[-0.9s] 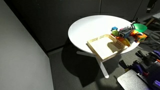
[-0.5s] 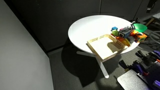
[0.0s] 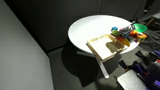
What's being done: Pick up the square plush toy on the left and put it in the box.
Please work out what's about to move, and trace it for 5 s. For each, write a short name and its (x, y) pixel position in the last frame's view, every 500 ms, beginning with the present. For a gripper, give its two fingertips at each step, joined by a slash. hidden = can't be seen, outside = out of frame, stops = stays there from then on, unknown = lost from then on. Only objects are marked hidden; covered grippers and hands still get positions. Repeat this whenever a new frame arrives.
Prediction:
dark plush letter cube: (124, 33) (124, 33) (124, 33) (124, 33) (124, 33) (124, 33) (125, 33) (125, 33) (125, 33) (123, 31) (120, 29)
gripper: (149, 11)/(145, 15) (138, 16)/(134, 20) (132, 20)/(127, 24) (131, 23)/(125, 27) (129, 26)/(123, 29) (129, 27)/(123, 31) (129, 28)/(123, 32) (129, 28)/(123, 33) (128, 30)/(124, 32) (125, 29)/(125, 29) (123, 24)/(122, 25)

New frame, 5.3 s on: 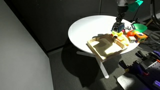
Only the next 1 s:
dark plush letter cube: (118, 27) (108, 33) (98, 39)
gripper: (120, 24)/(119, 25) (119, 25)/(118, 27) (123, 22)/(119, 26)

